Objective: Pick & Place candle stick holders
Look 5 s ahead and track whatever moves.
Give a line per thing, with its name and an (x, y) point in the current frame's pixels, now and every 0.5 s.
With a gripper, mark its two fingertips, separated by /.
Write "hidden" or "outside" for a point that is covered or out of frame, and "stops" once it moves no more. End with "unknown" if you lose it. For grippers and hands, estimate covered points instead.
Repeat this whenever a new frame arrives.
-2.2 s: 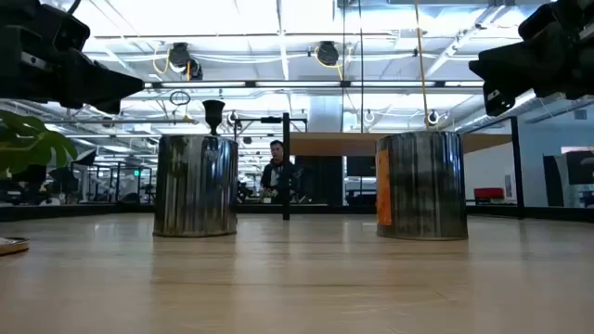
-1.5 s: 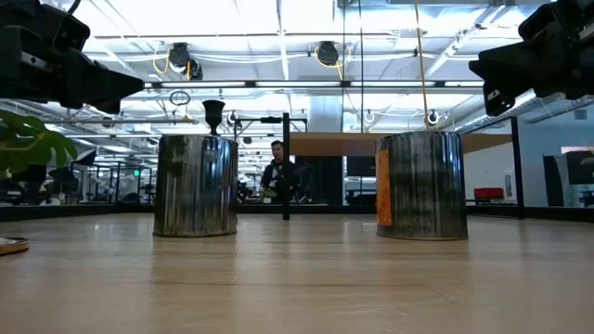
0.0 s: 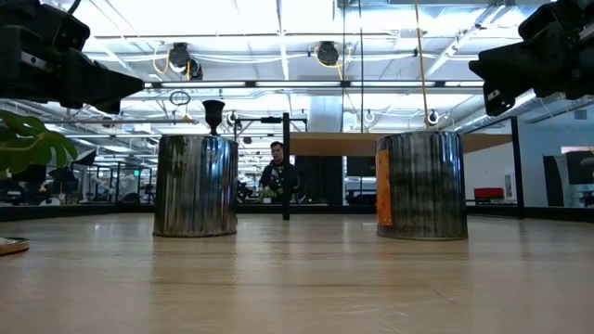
robot's left gripper: (141, 88)/(139, 87) (141, 88)/(139, 87) (141, 88)/(139, 87) (141, 88)/(139, 87) (141, 87)/(139, 87) (142, 71)/(140, 70) (143, 66)/(141, 64) (154, 79)/(151, 74) (165, 105)/(159, 95) (178, 125)/(177, 118) (198, 141)/(197, 135)
robot's right gripper: (480, 68)/(473, 75) (480, 68)/(473, 75) (480, 68)/(473, 75) (480, 68)/(473, 75) (480, 68)/(473, 75) (480, 68)/(473, 75) (480, 68)/(473, 75) (480, 67)/(472, 73) (483, 13)/(475, 20) (453, 36)/(447, 49) (437, 39)/(432, 53)

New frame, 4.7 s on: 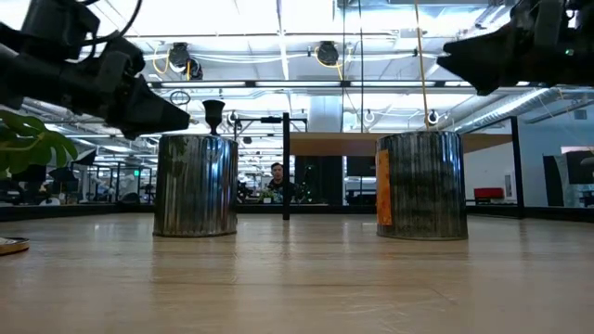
black candlestick holder: (213, 164) (213, 164) (213, 164) (213, 164) (245, 111) (271, 59) (289, 42) (302, 66) (301, 93) (300, 110) (298, 111)
robot's left gripper: (188, 126)/(188, 119) (204, 146)/(204, 141) (223, 143)/(223, 140) (227, 141)/(227, 140) (257, 89)/(257, 88) (286, 11)/(286, 9) (296, 27)/(296, 25) (314, 58)/(315, 57) (310, 86)/(312, 85) (306, 95)/(309, 93) (304, 97)/(311, 93)
robot's right gripper: (444, 40)/(438, 54) (435, 42)/(431, 56) (435, 42)/(430, 56) (435, 41)/(430, 56) (435, 42)/(430, 55) (435, 43)/(430, 56) (435, 43)/(430, 56) (434, 44)/(430, 57) (431, 52)/(427, 64) stops

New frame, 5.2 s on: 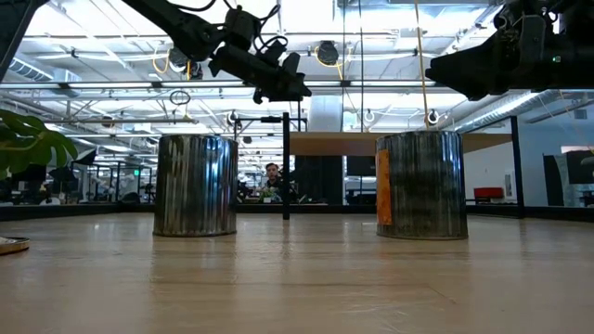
gold candlestick holder: hidden hidden hidden hidden hidden hidden hidden (581, 42) (367, 6) (358, 42) (363, 82)
robot's left gripper: (304, 97)/(312, 93) (291, 75)/(299, 69) (249, 47)/(253, 39) (230, 27)/(230, 17) (222, 53)/(223, 46) (220, 51)/(220, 44) (219, 42)/(217, 33) (219, 44)/(218, 37) stops
robot's right gripper: (431, 53)/(427, 65) (442, 46)/(430, 59) (508, 25)/(470, 51) outside/(517, 3) outside outside outside outside outside (360, 5)/(360, 5) (363, 67)/(364, 68)

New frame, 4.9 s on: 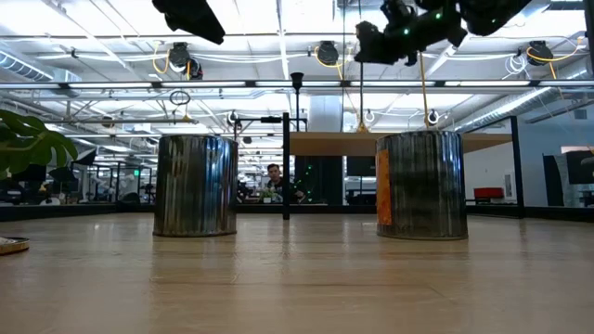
gold candlestick holder: (362, 80) (367, 93) (368, 97) stops
robot's left gripper: (221, 43)/(221, 37) (221, 43)/(221, 37) (221, 43)/(221, 37) (219, 45)/(220, 38) (208, 51)/(207, 45) (169, 53)/(160, 45) (126, 72)/(119, 70) (77, 136)/(56, 128) (60, 113)/(15, 101) (19, 57)/outside outside
robot's right gripper: (361, 60)/(362, 60) (366, 76)/(367, 77) (369, 79)/(371, 79) (369, 79)/(371, 80) (367, 79)/(374, 81) (374, 83)/(382, 85) (375, 65)/(382, 70) (370, 54)/(375, 60) (365, 42)/(370, 49) stops

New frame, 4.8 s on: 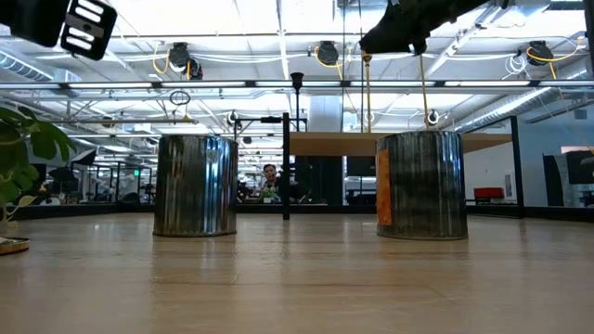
gold candlestick holder: (0, 148) (0, 148) (72, 90) (144, 32) (213, 32) (272, 47) (290, 57) (308, 67) (319, 75) (341, 75) (395, 56)
robot's left gripper: outside outside outside outside outside outside outside (319, 12)/(319, 11) (318, 14)/(320, 10) (312, 29)/(317, 19) (281, 34)/(283, 24)
robot's right gripper: (366, 43)/(371, 50) (366, 43)/(371, 50) (366, 43)/(371, 50) (353, 41)/(353, 54) (324, 10)/(322, 26) (306, 16)/(306, 30) (307, 21)/(307, 34) (308, 32)/(308, 35) (309, 40)/(309, 40) (321, 40)/(321, 41) (372, 6)/(372, 7)

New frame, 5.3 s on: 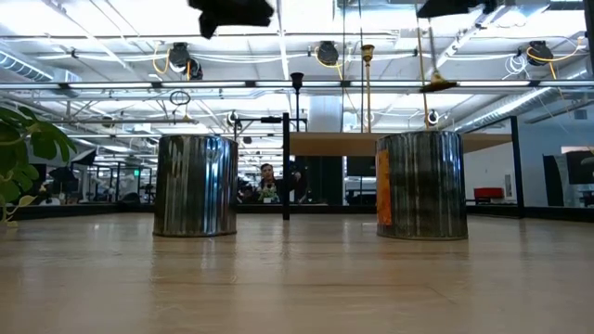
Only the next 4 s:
gold candlestick holder: (432, 35) (437, 46) (440, 80) (445, 94) stops
robot's left gripper: (268, 21)/(270, 13) outside (252, 9)/(253, 2) (252, 9)/(253, 2) (252, 10)/(253, 2) (234, 32)/(235, 25) (202, 75)/(203, 69) (202, 131)/(204, 127) (195, 159)/(196, 156)
robot's right gripper: (420, 16)/(420, 16) (430, 27)/(431, 27) (437, 76)/(438, 76) (442, 86)/(445, 86) (439, 83)/(448, 83) (437, 89)/(450, 89) (444, 73)/(457, 74) (439, 79)/(450, 83) (428, 60)/(430, 72)

